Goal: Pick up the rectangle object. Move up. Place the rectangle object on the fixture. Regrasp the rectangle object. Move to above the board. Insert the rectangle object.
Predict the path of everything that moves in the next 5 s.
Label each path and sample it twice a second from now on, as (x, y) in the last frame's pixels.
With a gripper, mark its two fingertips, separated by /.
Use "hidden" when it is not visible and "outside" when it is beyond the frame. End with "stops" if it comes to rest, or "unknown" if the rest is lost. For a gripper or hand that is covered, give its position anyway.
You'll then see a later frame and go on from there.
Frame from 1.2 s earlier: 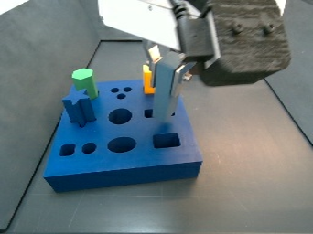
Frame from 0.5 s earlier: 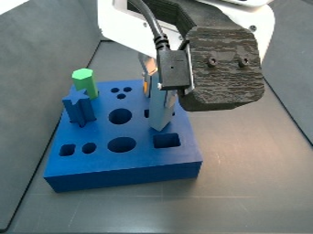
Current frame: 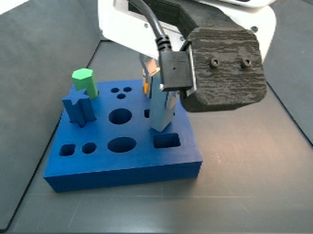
gray-blue rectangular block: (162, 101) (165, 100) (169, 98) (181, 100) (187, 103) (180, 107) (161, 112) (174, 109) (171, 120) (165, 130) hidden
blue board with holes: (124, 133) (124, 133) (124, 133) (124, 133) (124, 133) (124, 133) (124, 133) (131, 129) (127, 130) (123, 131) (123, 132)
blue star peg: (79, 108) (79, 108) (79, 108) (79, 108) (79, 108) (79, 108) (79, 108) (86, 105) (84, 105) (82, 105) hidden
gripper: (173, 107)/(153, 97) (179, 101)/(156, 87) (177, 107)/(159, 90) (178, 117)/(165, 100) (189, 111)/(177, 97) (182, 116)/(174, 101) (157, 122)/(155, 106) (174, 117)/(171, 103) (162, 131)/(159, 115) (161, 145)/(159, 128) (159, 151)/(157, 134)

